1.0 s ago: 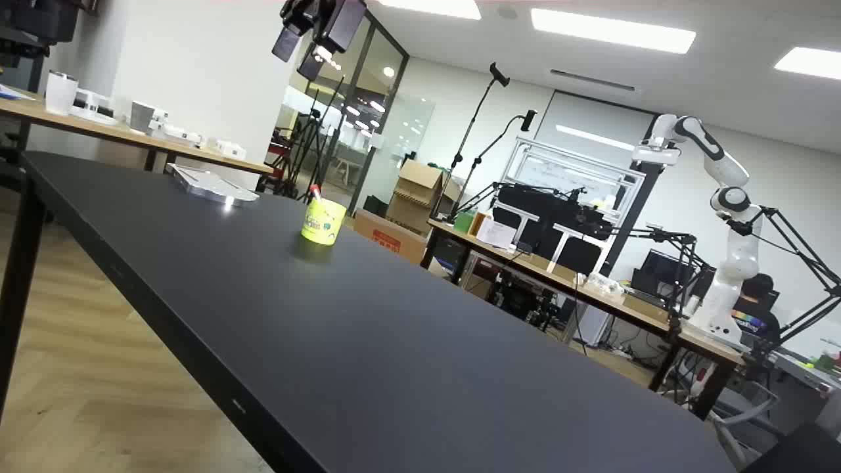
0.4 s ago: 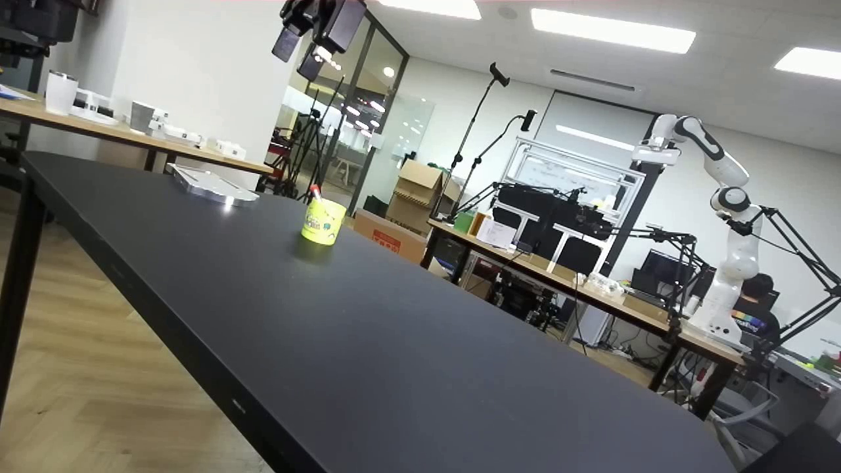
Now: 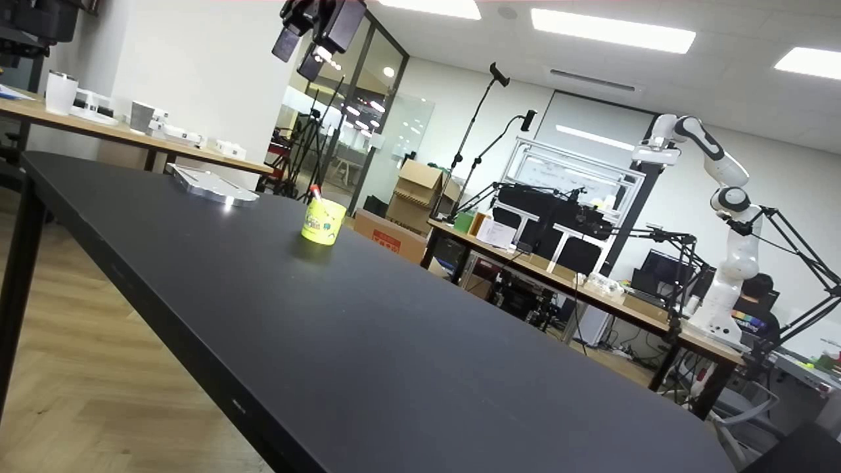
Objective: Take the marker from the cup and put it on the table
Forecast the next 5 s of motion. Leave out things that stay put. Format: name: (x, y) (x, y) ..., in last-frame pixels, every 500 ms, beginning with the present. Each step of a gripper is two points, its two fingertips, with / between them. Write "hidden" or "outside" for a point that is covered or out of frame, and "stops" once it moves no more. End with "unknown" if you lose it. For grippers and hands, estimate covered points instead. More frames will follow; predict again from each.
gripper: (305, 76)/(281, 58) (333, 102)/(291, 87) (351, 138)/(301, 127) (356, 135)/(302, 127) (358, 135)/(303, 127) (358, 136)/(303, 128) (372, 149)/(323, 145) (358, 166)/(316, 166) (347, 173)/(311, 176) (343, 180)/(311, 184) (336, 189)/(309, 192)

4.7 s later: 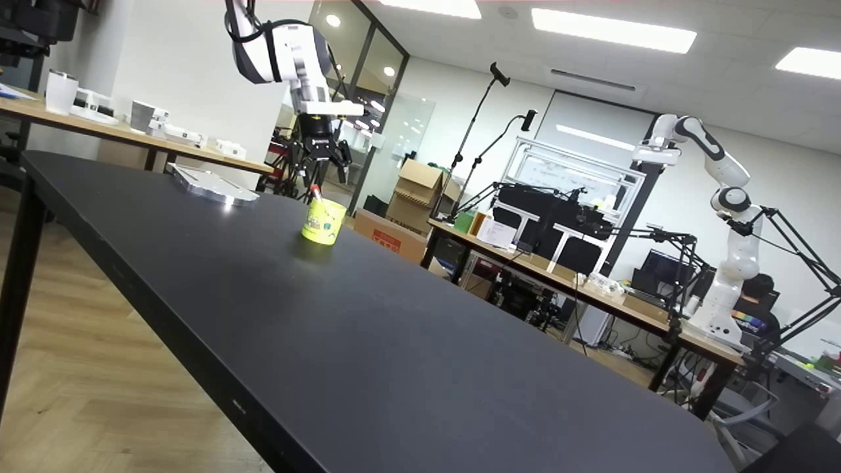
white marker with orange cap: (323, 213) (326, 208) (329, 203) (334, 197) (375, 169) (416, 148) (440, 223) (434, 299) (419, 326) (408, 346) (402, 357)
gripper: (342, 182)/(309, 186) (331, 192)/(311, 194) (321, 196)/(313, 196) (334, 182)/(326, 183) (369, 136)/(360, 136) (421, 135)/(411, 135) (448, 200)/(435, 199) (435, 272)/(420, 269) (422, 297)/(407, 294) (427, 312)/(401, 304) (454, 265)/(403, 250)

